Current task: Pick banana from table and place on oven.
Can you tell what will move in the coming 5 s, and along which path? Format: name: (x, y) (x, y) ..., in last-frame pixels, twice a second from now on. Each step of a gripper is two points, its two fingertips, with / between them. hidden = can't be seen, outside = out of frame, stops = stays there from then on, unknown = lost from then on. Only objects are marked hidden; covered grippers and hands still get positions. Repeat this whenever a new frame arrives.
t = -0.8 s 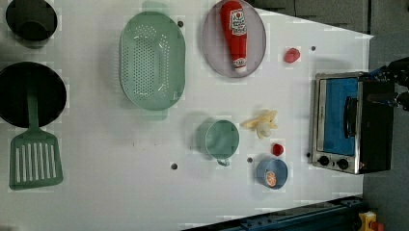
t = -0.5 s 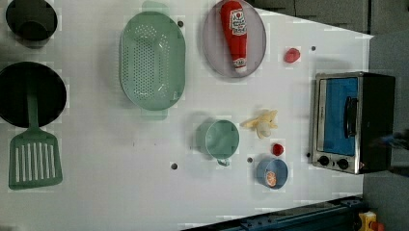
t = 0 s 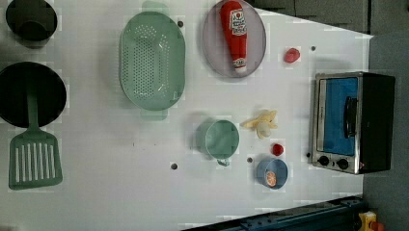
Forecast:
peeled toy banana: (262, 123) (262, 123) (262, 123) (262, 123) (261, 123) (265, 123) (318, 125) (392, 125) (390, 125) (396, 141) (395, 140)
black robot gripper: outside (315, 107)/(331, 131) (284, 109)/(299, 131) (265, 114)/(278, 132) (257, 117)/(269, 130) (262, 118)/(272, 126) (315, 118)/(328, 128) (391, 116)/(402, 129) (386, 116)/(401, 127) (393, 130)/(405, 141) (398, 131)/(405, 138)

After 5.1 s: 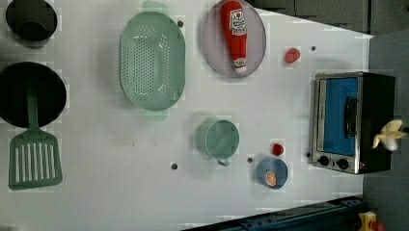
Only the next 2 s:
black robot gripper: (398, 126)/(403, 131) (395, 115)/(402, 122) (393, 115)/(406, 135) outside outside

